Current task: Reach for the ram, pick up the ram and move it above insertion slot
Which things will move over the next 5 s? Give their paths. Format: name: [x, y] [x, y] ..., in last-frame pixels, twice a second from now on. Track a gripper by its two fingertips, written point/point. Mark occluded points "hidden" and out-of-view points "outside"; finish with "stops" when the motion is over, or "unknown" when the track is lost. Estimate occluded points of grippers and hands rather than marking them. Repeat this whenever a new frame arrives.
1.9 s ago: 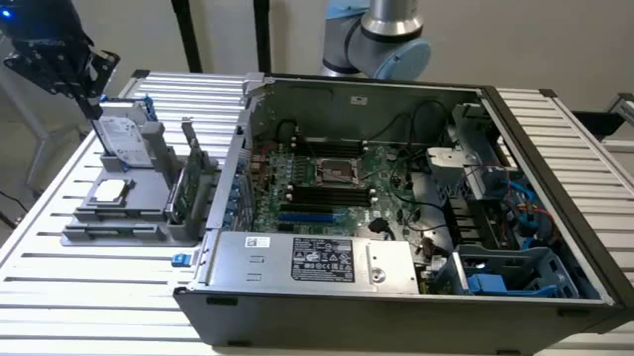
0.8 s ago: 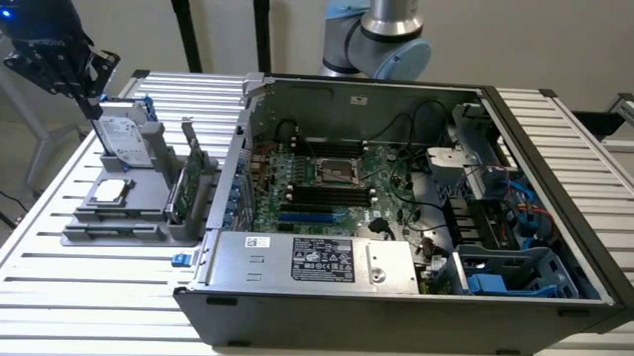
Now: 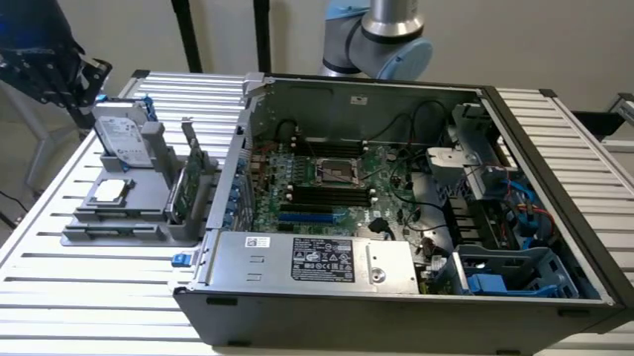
gripper: [91, 125]/[90, 125] [83, 137]/[83, 137] [78, 149]/[78, 149] [77, 156]/[76, 156] [76, 159]/[76, 159] [80, 161]/[79, 161] stops

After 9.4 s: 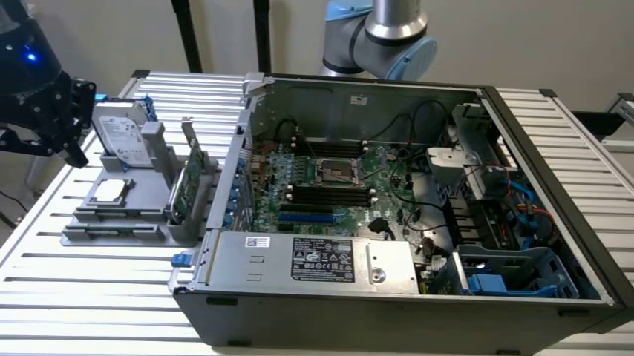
gripper: [81, 165]/[80, 165] [80, 165]/[80, 165] [80, 166]/[80, 166] [80, 167]/[80, 167] [81, 168]/[81, 168] [81, 169]/[81, 169] [84, 165]/[80, 173] [88, 166]/[80, 181] [91, 170]/[83, 185] [93, 175]/[87, 190] [96, 180]/[90, 195]

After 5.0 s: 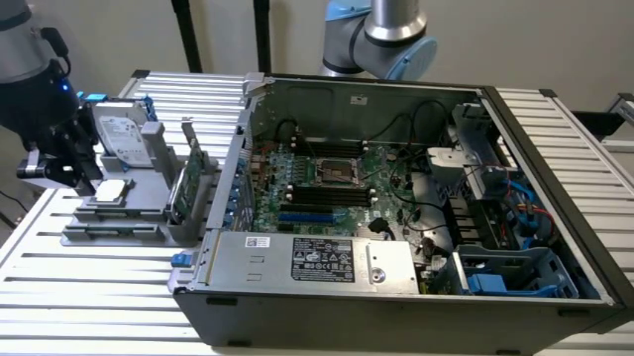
gripper: [96, 180]/[90, 195] [99, 184]/[93, 199] [102, 189]/[96, 203] [105, 193]/[99, 208] [107, 197]/[102, 212] [110, 201]/[104, 216] [112, 205]/[106, 220] [114, 209]/[109, 224] [116, 213]/[111, 227] [118, 217]/[113, 232] [120, 221]/[115, 235]

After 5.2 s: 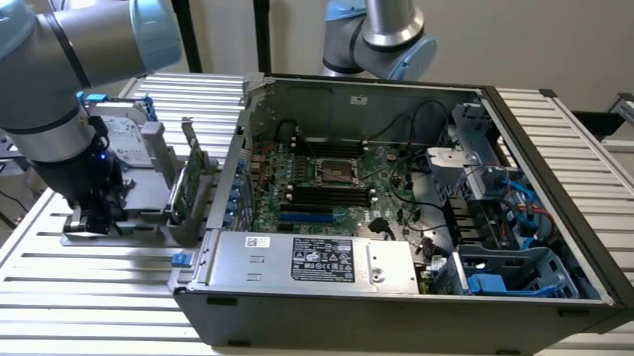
green RAM stick: [113, 231] [113, 231] [113, 231] [113, 231] [113, 231] [113, 231] [113, 231] [113, 231] [112, 229] [110, 224] [105, 216]
gripper: [121, 222]/[116, 236] [122, 223]/[117, 238] [123, 224]/[117, 238] [122, 223]/[117, 238] [122, 224]/[117, 238] [121, 227]/[118, 236] [120, 230]/[119, 232] [120, 230]/[119, 232] [120, 230]/[119, 232] [117, 226]/[117, 228] [112, 218]/[111, 220]

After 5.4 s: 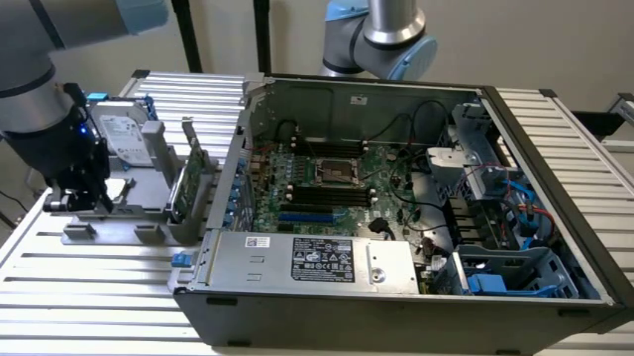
green RAM stick: [100, 209] [99, 200] [105, 190] [111, 179] [120, 167] [132, 158] [149, 153] [165, 148] [182, 142] [199, 139] [214, 138]
gripper: [107, 211]/[106, 213] [105, 202]/[104, 204] [111, 192]/[110, 194] [120, 181]/[119, 183] [130, 169]/[129, 171] [142, 157]/[141, 159] [155, 145]/[155, 147] [174, 142]/[173, 144] [193, 141]/[193, 143] [213, 140]/[212, 142] [232, 139]/[231, 141]

